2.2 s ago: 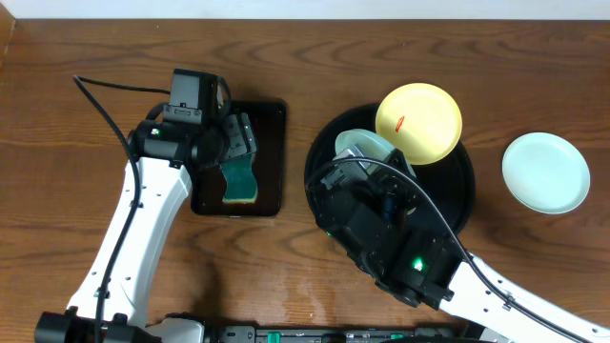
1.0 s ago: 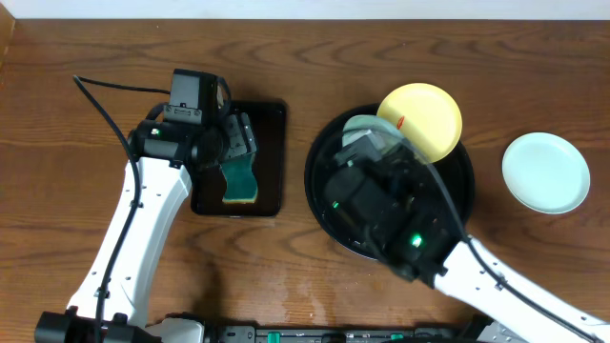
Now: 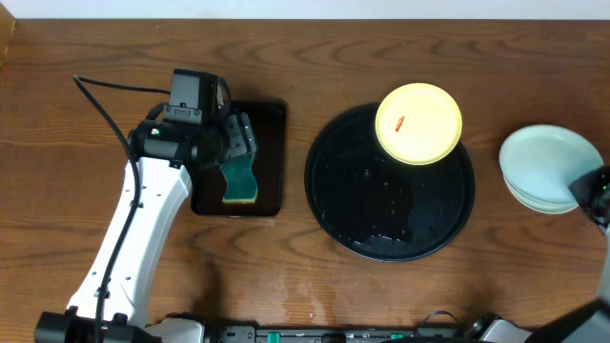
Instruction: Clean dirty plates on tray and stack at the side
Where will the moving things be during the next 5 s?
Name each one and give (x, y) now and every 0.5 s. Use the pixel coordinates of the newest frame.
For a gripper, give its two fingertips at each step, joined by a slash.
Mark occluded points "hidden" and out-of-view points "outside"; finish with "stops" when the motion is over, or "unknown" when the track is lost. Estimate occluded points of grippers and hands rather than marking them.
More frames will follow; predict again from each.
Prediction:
yellow plate: (418, 123) (418, 123) (418, 126) (414, 139) (411, 152) (412, 152) (412, 152) (412, 152) (397, 169) (388, 180) (383, 182)
robot's right gripper: (593, 198)/(593, 198) (544, 147)/(562, 165) (448, 133)/(469, 135) (454, 150)/(454, 150) (425, 162)/(443, 163) (435, 163)/(441, 164) (415, 178)/(422, 179) (445, 167)/(457, 170) (434, 183)/(434, 183) (417, 176)/(430, 181) (419, 176)/(427, 176)

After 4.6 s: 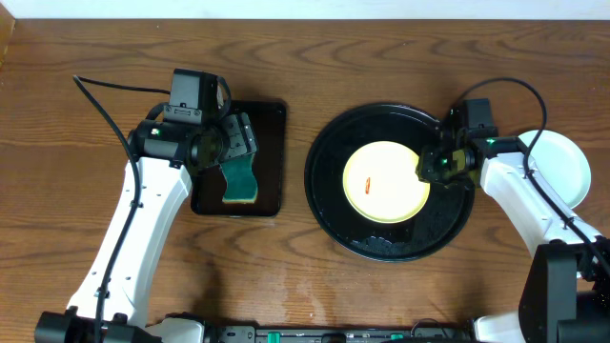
green and yellow sponge: (239, 177) (239, 177) (239, 177) (240, 177) (241, 177) (241, 177) (242, 178) (246, 165) (266, 158) (305, 165) (344, 172)
robot's left gripper: (212, 147)/(249, 135) (213, 152)/(249, 140) (213, 166)/(250, 154) (219, 166)/(250, 157) (238, 172)/(240, 172) (223, 175)/(245, 169) (237, 188)/(242, 187) (234, 186)/(236, 186) (293, 152)/(296, 152) (376, 181)/(379, 182) (350, 188)/(353, 188)
robot's right gripper: (418, 169)/(431, 172) (419, 178)/(425, 178) (420, 175)/(422, 175) (420, 180)/(420, 180) (420, 181)/(420, 181) stops

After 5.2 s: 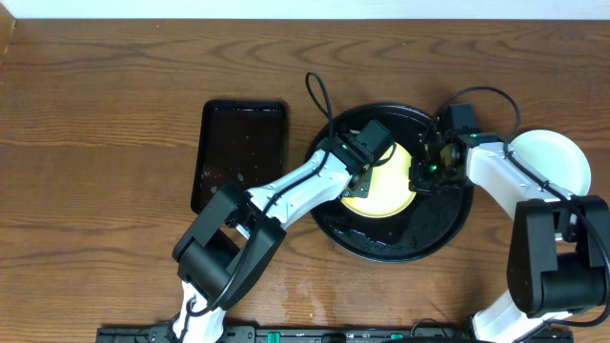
yellow plate: (375, 177) (374, 177) (374, 177) (369, 178) (368, 183) (370, 185) (387, 171) (399, 153) (394, 146) stops
green and yellow sponge: (360, 175) (369, 180) (377, 185) (350, 165) (310, 155) (258, 167) (240, 178) stops
robot's left gripper: (338, 179)/(340, 180) (371, 179)/(373, 179) (366, 195)/(368, 196) (321, 172)/(324, 173) (303, 160)/(305, 160) (230, 173)/(239, 171) (223, 163)/(254, 155) (214, 156)/(254, 145) stops
robot's right gripper: (415, 186)/(415, 186) (414, 186)/(414, 186) (414, 187)/(414, 187) (407, 188)/(407, 188) (409, 189)/(409, 189) (410, 185)/(410, 185) (441, 163)/(441, 163) (446, 145)/(446, 145) (428, 146)/(428, 146) stops

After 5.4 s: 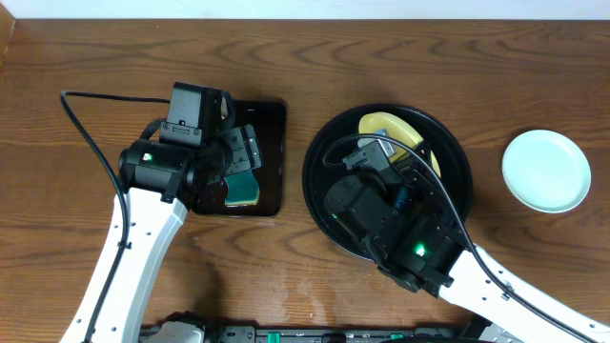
yellow plate: (399, 148) (395, 144) (391, 141) (449, 146) (520, 151) (539, 158) (545, 165) (548, 170) stops
robot's right gripper: (424, 145)/(424, 145) (417, 142)/(417, 142) (419, 141)/(419, 141) (452, 166)/(452, 166) (567, 173)/(567, 173) (576, 190)/(586, 206) (477, 138)/(496, 146) (404, 169)/(425, 165) (395, 178)/(431, 168) stops

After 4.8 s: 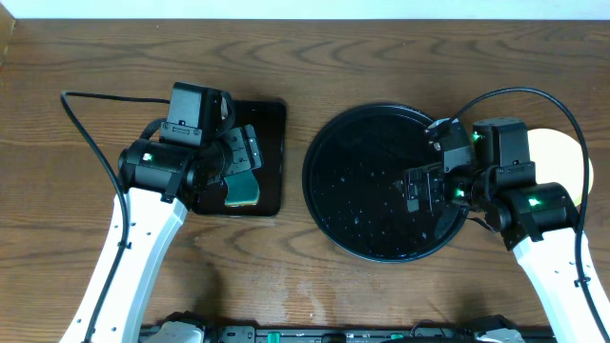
robot's left gripper: (215, 156)/(255, 145) (215, 156)/(255, 145) (215, 156)/(255, 145) (215, 156)/(255, 145) (215, 156)/(255, 145) (203, 154)/(244, 143) (139, 172)/(185, 163) (152, 193)/(195, 187) (170, 195)/(209, 190) stops
robot's right gripper: (392, 181)/(434, 170) (402, 178)/(447, 162) (438, 203)/(494, 189) (438, 195)/(493, 185) (434, 201)/(486, 190) stops

